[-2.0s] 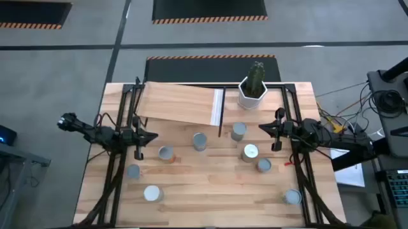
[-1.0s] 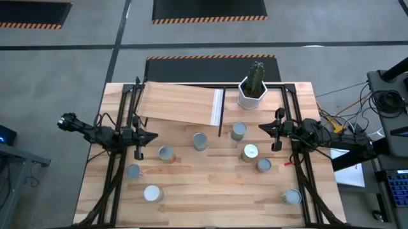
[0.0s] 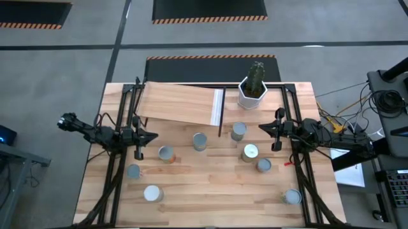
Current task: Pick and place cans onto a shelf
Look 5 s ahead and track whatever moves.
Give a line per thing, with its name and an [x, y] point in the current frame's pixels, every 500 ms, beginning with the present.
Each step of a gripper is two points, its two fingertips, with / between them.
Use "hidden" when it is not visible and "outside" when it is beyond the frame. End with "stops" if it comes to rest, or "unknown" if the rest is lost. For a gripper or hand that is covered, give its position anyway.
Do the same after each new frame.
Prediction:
robot's left gripper: [158, 135]/[158, 135] [158, 135]/[158, 135] [141, 121]/[141, 121] [142, 121]/[142, 121] [139, 119]/[139, 119] [132, 115]/[132, 115] [140, 119]/[140, 119] [143, 120]/[143, 120] stops
robot's right gripper: [256, 128]/[256, 128] [256, 128]/[256, 128] [259, 123]/[259, 123] [262, 119]/[262, 119] [257, 118]/[257, 118] [241, 118]/[241, 118] [229, 121]/[229, 121] [240, 129]/[240, 129] [241, 129]/[242, 128] [238, 136]/[242, 125] [238, 134]/[243, 120]

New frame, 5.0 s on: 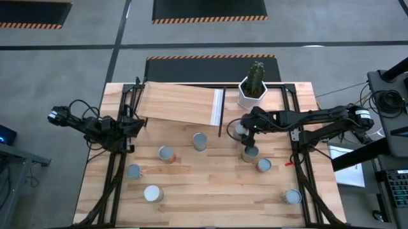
blue and yellow can: [240, 131] [240, 131] [240, 132] [238, 123] [227, 111] [203, 106] [189, 103] [189, 105] [189, 105] [189, 105] [177, 108]
robot's right gripper: [238, 134]/[243, 120] [240, 136]/[245, 122] [240, 135]/[244, 126] [238, 127]/[243, 117] [226, 115]/[232, 105] [195, 106]/[202, 96] [188, 107]/[195, 97] [187, 109]/[194, 97] [193, 101]/[201, 89] [202, 101]/[202, 101] [183, 106]/[183, 106]

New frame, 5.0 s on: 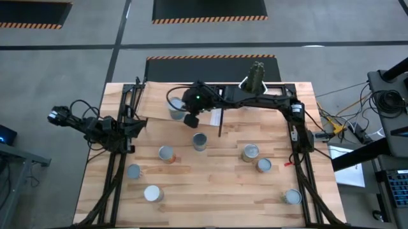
blue and yellow can: [177, 108] [171, 108] [162, 105] [161, 104] [155, 105] [152, 106] stops
robot's left gripper: [145, 122]/[145, 122] [145, 122]/[145, 122] [145, 122]/[145, 122] [145, 122]/[145, 122] [144, 122]/[144, 122] [150, 117]/[150, 117] [159, 117]/[159, 117] [154, 108]/[154, 108] [156, 96]/[156, 96] [155, 94]/[155, 94] [155, 98]/[155, 98]
robot's right gripper: [183, 106]/[183, 106] [183, 108]/[183, 108] [176, 102]/[176, 102] [168, 102]/[168, 102] [161, 99]/[161, 99] [176, 104]/[176, 104] [206, 130]/[206, 130] [223, 130]/[223, 130] [226, 129]/[226, 129] stops

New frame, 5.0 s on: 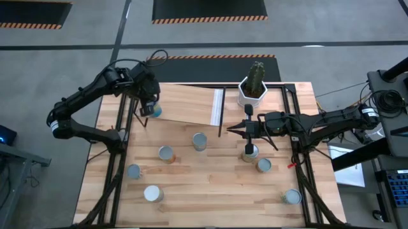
robot's left gripper: [155, 98]/[155, 98] [152, 94]/[152, 94] [148, 94]/[148, 94] [142, 97]/[142, 97] [145, 102]/[145, 102] [147, 102]/[147, 102] [172, 120]/[172, 120] [168, 160]/[168, 160] [163, 154]/[166, 160] [157, 146]/[168, 157] [160, 148]/[172, 159]

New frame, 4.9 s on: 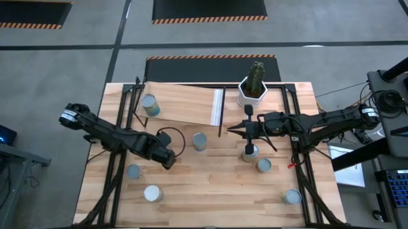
orange can: [167, 155] [167, 155] hidden hidden hidden [184, 132] [179, 112] [172, 96] [163, 91] [155, 85] [154, 86]
robot's left gripper: [159, 147]/[171, 158] [161, 148]/[172, 159] [163, 149]/[172, 158] [163, 149]/[174, 159] [168, 151]/[176, 161] [182, 138]/[187, 152] [175, 103]/[183, 116] [161, 78]/[171, 88] [153, 73]/[162, 81] [150, 77]/[159, 85] [149, 77]/[159, 84]

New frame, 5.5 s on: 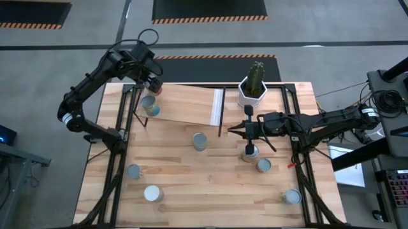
robot's left gripper: [147, 78]/[157, 85] [147, 82]/[158, 89] [147, 82]/[158, 89] [147, 82]/[158, 89] [147, 83]/[158, 89] [147, 83]/[158, 89] [148, 84]/[159, 90] [145, 83]/[157, 91] [147, 75]/[156, 83] [169, 92]/[170, 93] [182, 146]/[182, 148]

